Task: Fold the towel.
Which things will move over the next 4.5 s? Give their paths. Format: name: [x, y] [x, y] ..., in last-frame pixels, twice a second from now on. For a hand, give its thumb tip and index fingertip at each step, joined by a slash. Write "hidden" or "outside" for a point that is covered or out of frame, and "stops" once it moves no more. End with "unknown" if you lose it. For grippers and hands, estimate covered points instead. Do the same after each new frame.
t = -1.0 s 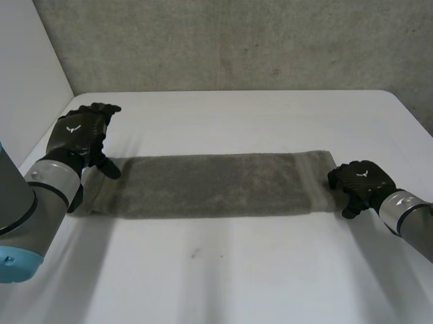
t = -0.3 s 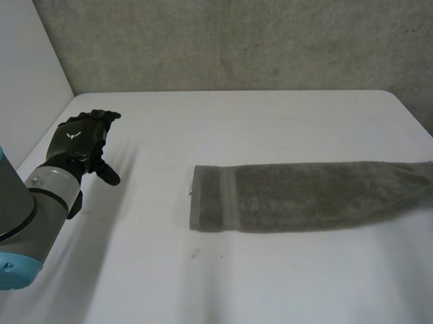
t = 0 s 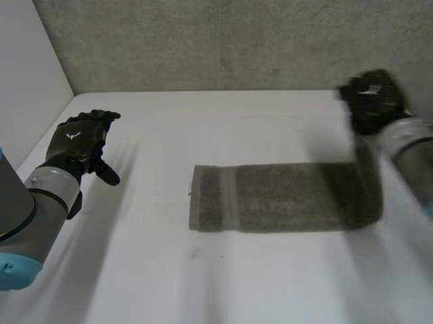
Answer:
gray towel: [306, 193] [273, 195] [260, 196] [260, 196] [260, 196] [253, 196] [237, 196] [231, 197] stops
left robot hand: [116, 182]/[119, 116] [125, 179]/[129, 113] [188, 195]/[203, 131] [216, 198]/[230, 139] [203, 204]/[214, 144] [166, 188]/[174, 122] [137, 168]/[137, 97] [177, 188]/[181, 123] [176, 171]/[179, 100] [124, 116]/[120, 30]
right robot hand: [356, 128]/[342, 95] [267, 187]/[238, 144] [293, 224]/[266, 172] [333, 226]/[312, 190] [336, 221]/[321, 195] [309, 197]/[295, 168] [233, 203]/[207, 170] [238, 202]/[215, 154] [291, 155]/[281, 87] [329, 94]/[330, 9]

